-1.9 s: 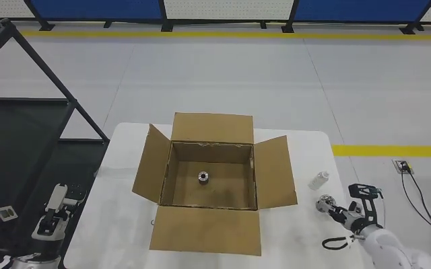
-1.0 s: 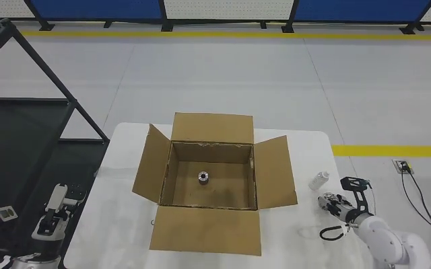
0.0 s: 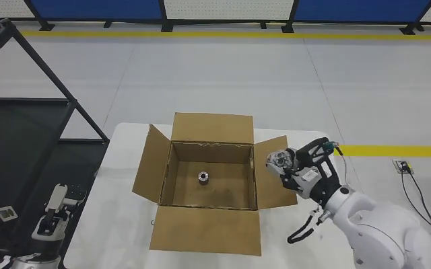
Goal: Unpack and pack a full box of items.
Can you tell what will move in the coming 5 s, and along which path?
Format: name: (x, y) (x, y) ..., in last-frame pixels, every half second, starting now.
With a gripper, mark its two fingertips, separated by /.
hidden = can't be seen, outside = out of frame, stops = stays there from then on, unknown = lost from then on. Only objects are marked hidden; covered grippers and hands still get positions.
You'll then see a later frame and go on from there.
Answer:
large round metal part: (279, 162) (225, 169) (220, 169) stops
robot's right gripper: (269, 162)/(283, 153) (218, 171)/(229, 161) (213, 172)/(224, 165) (212, 170)/(222, 164) (212, 168)/(223, 162) (206, 173)/(229, 159) (203, 178)/(230, 158) (220, 178)/(254, 150) (312, 157)/(356, 152) (315, 179)/(353, 181) (305, 178)/(340, 181)

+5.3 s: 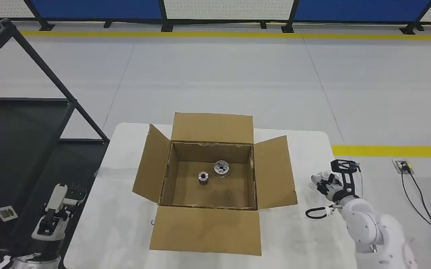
small white bottle: (319, 180) (304, 169) (289, 158) (223, 169) (215, 171) (214, 172) (213, 173) stops
robot's left gripper: (75, 185)/(61, 186) (75, 185)/(61, 186) (75, 185)/(61, 186) (75, 185)/(61, 186) (75, 185)/(61, 186) (75, 185)/(61, 186) (75, 185)/(61, 186) (75, 185)/(61, 186) (75, 185)/(61, 186) (75, 185)/(61, 186) (108, 176)/(111, 174)
robot's right gripper: (310, 176)/(332, 178) (329, 159)/(337, 160) (286, 157)/(294, 153) (211, 177)/(218, 170) (213, 176)/(219, 171) (213, 179)/(220, 172) (208, 180)/(222, 168) (209, 180)/(223, 167) (208, 180)/(225, 161) (210, 194)/(237, 159) (242, 191)/(255, 155)

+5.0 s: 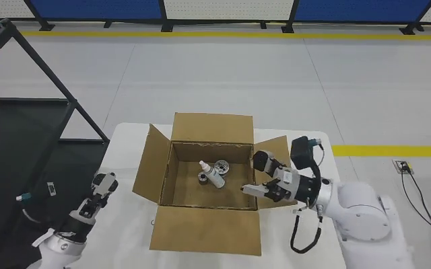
robot's left gripper: (108, 176)/(111, 174) (148, 177)/(161, 181) (170, 182)/(187, 185) (176, 184)/(195, 186) (176, 185)/(194, 185) (177, 186)/(194, 186) (177, 186)/(194, 186) (163, 180)/(176, 185) (124, 201)/(128, 208) (137, 224)/(146, 236) (153, 231)/(159, 245)
robot's right gripper: (242, 191)/(255, 155) (307, 172)/(311, 155) (287, 172)/(294, 166) (270, 191)/(266, 174) (232, 190)/(234, 174) (222, 191)/(232, 177) (219, 194)/(231, 178) (229, 186)/(237, 167) (232, 175)/(241, 161) (242, 114)/(256, 120) (243, 116)/(258, 126)

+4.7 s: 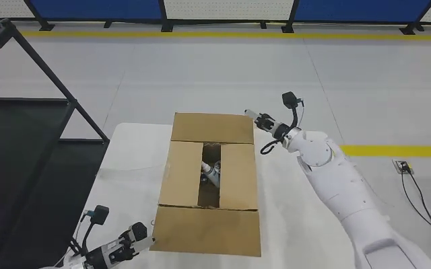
brown cardboard box: (210, 184) (210, 183) (211, 179) (212, 170) (212, 175) (212, 180) stops
robot's left gripper: (144, 227)/(153, 240) (157, 234)/(162, 249) (162, 228)/(162, 242) (162, 206)/(156, 215) (162, 184)/(174, 192) (171, 180)/(190, 187) (176, 172)/(200, 181) (178, 172)/(203, 181) (143, 160)/(156, 159) (106, 169)/(112, 162) (115, 175)/(129, 166)
robot's right gripper: (245, 111)/(261, 119) (240, 119)/(254, 129) (241, 117)/(252, 127) (245, 114)/(252, 121) (247, 117)/(252, 120) (240, 136)/(248, 138) (234, 138)/(242, 155) (235, 144)/(239, 163) (237, 153)/(240, 167) stops

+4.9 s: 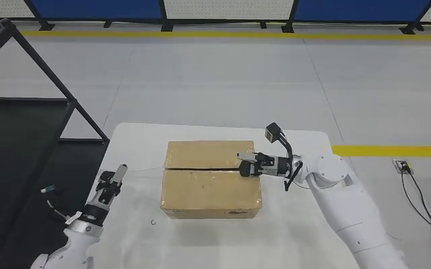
strip of clear tape: (129, 174) (129, 174) (129, 174) (129, 174) (129, 174) (127, 173) (121, 169) (110, 163) (102, 156) (98, 148) (104, 139)
robot's left gripper: (112, 174)/(125, 165) (125, 184)/(142, 173) (130, 187)/(141, 173) (137, 187)/(134, 166) (145, 181)/(140, 159) (149, 172)/(137, 150) (141, 164)/(124, 146) (133, 155)/(114, 140) (130, 151)/(115, 137) (133, 145)/(120, 132) (147, 142)/(144, 133)

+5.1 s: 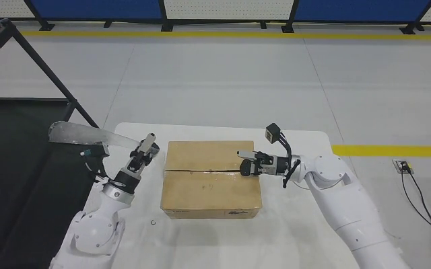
strip of clear tape: (106, 138) (120, 160) (143, 160) (160, 158) (175, 154) (187, 156) (194, 158) (194, 157) (195, 154) (202, 148) (210, 146)
robot's left gripper: (151, 142)/(152, 135) (165, 145)/(172, 143) (177, 145)/(192, 145) (186, 148)/(206, 150) (194, 148)/(217, 150) (203, 152)/(229, 159) (206, 151)/(233, 156) (208, 149)/(237, 157) (209, 146)/(239, 155) (213, 142)/(246, 151) (219, 141)/(253, 150)
robot's right gripper: (238, 152)/(242, 168) (238, 152)/(242, 168) (238, 152)/(242, 168) (238, 152)/(242, 168) (248, 150)/(249, 166) (251, 150)/(251, 166) (254, 150)/(253, 166) (256, 150)/(254, 166) (256, 148)/(254, 165) (257, 149)/(255, 166) (260, 149)/(257, 166)

